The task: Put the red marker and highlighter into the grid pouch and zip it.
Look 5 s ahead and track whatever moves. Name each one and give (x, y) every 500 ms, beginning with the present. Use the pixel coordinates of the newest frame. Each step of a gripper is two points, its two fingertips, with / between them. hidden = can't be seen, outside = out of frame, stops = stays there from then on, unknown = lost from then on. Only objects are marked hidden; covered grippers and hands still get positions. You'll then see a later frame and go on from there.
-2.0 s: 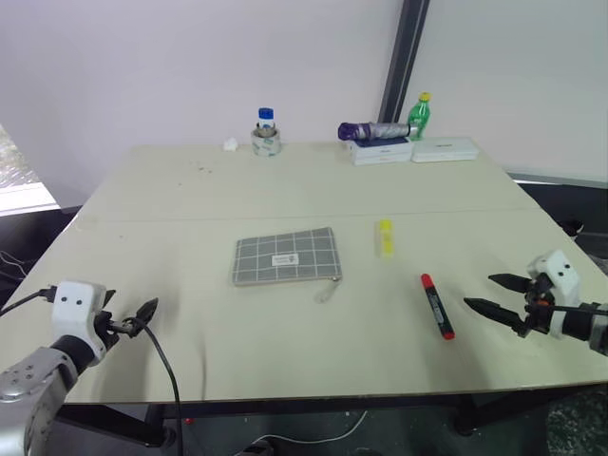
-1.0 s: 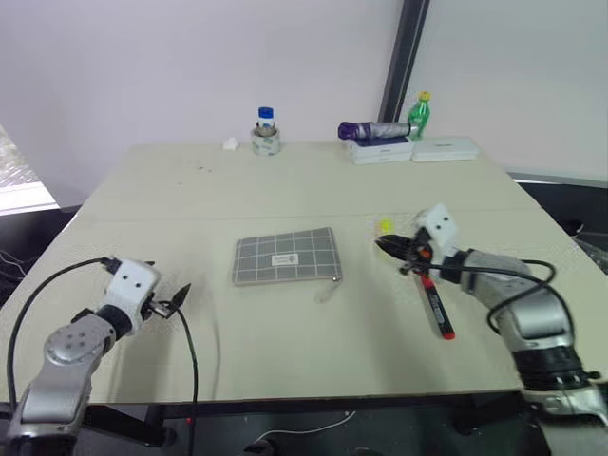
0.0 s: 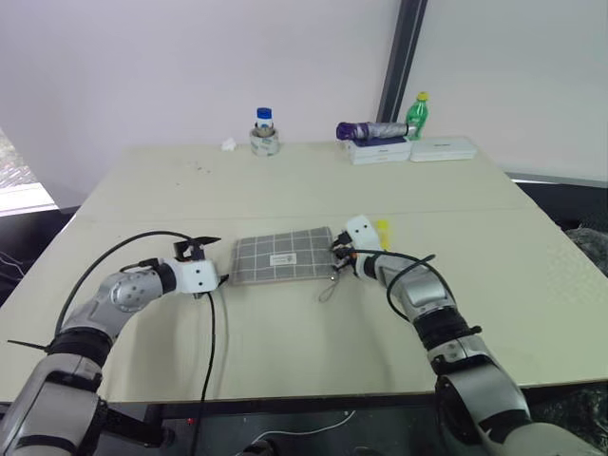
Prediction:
gray grid zipper pouch: (286, 256) (269, 259) (265, 266) (255, 242) (268, 242) (274, 246) (274, 239) (275, 232) (274, 228) (280, 228) (283, 230)
yellow highlighter: (386, 238) (386, 238) (375, 235) hidden hidden hidden hidden (375, 235) (375, 235) (374, 233) (364, 231)
left gripper: (222, 238)/(229, 276) (230, 242)/(226, 279) (243, 285)/(235, 296) (226, 256)/(231, 257) (239, 256)/(245, 258) (244, 261)/(250, 264) (245, 257)/(251, 259) (247, 253)/(252, 255) (246, 249)/(250, 252) (254, 250)/(258, 253) (257, 251)/(261, 254)
right gripper: (330, 251)/(333, 246) (313, 256)/(317, 251) (311, 257)/(314, 253) (332, 234)/(352, 216) (313, 237)/(339, 217) (320, 224)/(324, 221) (295, 250)/(304, 235) (269, 275)/(284, 249) (325, 256)/(343, 230) (367, 246)/(379, 230) (372, 246)/(380, 238)

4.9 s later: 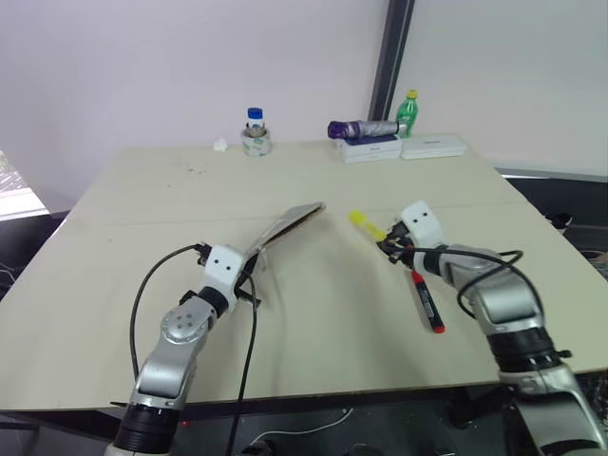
gray grid zipper pouch: (281, 229) (292, 233) (293, 235) (304, 254) (314, 261) (311, 240) (313, 242) (326, 250) (328, 253) (333, 253) (336, 252)
yellow highlighter: (370, 228) (344, 242) (337, 242) (340, 267) (327, 270) (309, 242) (311, 244) (326, 255) hidden hidden (340, 255)
red and black marker: (425, 300) (433, 304) (433, 304) (433, 304) (435, 305) (437, 306) (436, 300) (386, 260) (366, 273) (348, 264) (329, 261)
left gripper: (255, 251)/(259, 254) (264, 253)/(269, 256) (264, 255)/(268, 257) (278, 275)/(278, 281) (284, 282)/(284, 289) (278, 261)/(283, 263) (279, 261)/(284, 262) (289, 270)/(293, 272) (294, 271)/(296, 276) (310, 277)/(310, 285) (311, 277)/(313, 283)
right gripper: (376, 243)/(384, 237) (353, 257)/(363, 246) (348, 257)/(357, 246) (345, 278)/(351, 264) (344, 281)/(355, 253) (398, 298)/(420, 269) (421, 301)/(434, 287) (376, 265)/(382, 254) (362, 277)/(367, 266) (348, 267)/(350, 259) (353, 271)/(356, 231)

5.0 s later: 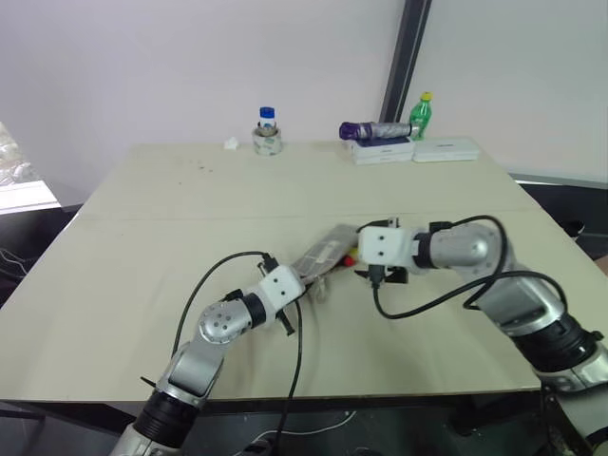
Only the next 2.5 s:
gray grid zipper pouch: (336, 252) (337, 237) (345, 219) (345, 216) (334, 228) (322, 239)
yellow highlighter: (340, 255) (352, 232) (361, 206) (365, 195) hidden hidden
red and black marker: (329, 261) (334, 241) (343, 217) (348, 207) hidden hidden
left gripper: (311, 277)/(313, 283) (306, 253)/(311, 255) (314, 237)/(320, 239) (313, 234)/(319, 237) (300, 242)/(307, 245) (288, 251)/(295, 253)
right gripper: (353, 271)/(356, 231) (347, 261)/(354, 240) (331, 254)/(341, 238) (337, 246)/(347, 232) (370, 234)/(380, 222) (403, 222)/(413, 211)

